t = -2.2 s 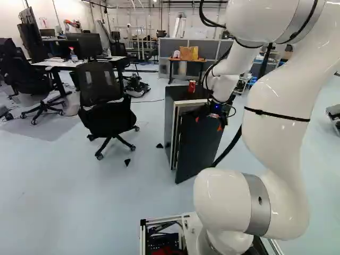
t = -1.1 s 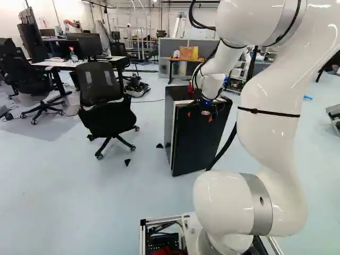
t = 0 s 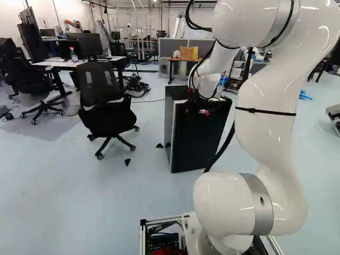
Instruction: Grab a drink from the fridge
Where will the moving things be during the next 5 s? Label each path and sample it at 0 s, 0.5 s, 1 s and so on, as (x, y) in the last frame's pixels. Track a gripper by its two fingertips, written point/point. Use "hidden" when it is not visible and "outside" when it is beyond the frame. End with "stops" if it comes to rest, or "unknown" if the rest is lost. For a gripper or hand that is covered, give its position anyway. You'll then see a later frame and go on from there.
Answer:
robot's right gripper: (187, 111)/(206, 115) (188, 113)/(207, 116) (189, 114)/(209, 117) (191, 108)/(211, 112) (193, 97)/(213, 101) (194, 89)/(214, 92) (192, 86)/(212, 89) (189, 86)/(208, 88) (186, 85)/(204, 86) (185, 84)/(202, 84) (186, 83)/(203, 83)

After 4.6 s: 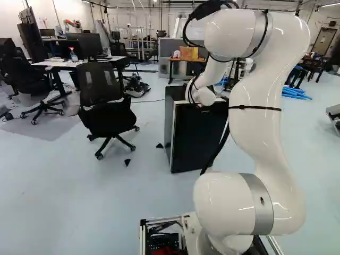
robot's right gripper: (185, 84)/(202, 84) (187, 83)/(203, 83) (187, 83)/(203, 83) (187, 84)/(203, 84) (186, 84)/(202, 84) (188, 84)/(200, 84) (191, 83)/(197, 83) (191, 79)/(197, 79) stops

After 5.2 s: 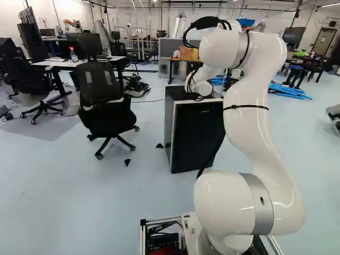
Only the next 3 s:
robot's right gripper: (190, 77)/(196, 77) (188, 78)/(195, 78) (186, 81)/(193, 81) (183, 88)/(191, 88) (182, 97)/(190, 97) (182, 106)/(190, 106) (182, 112)/(191, 112)

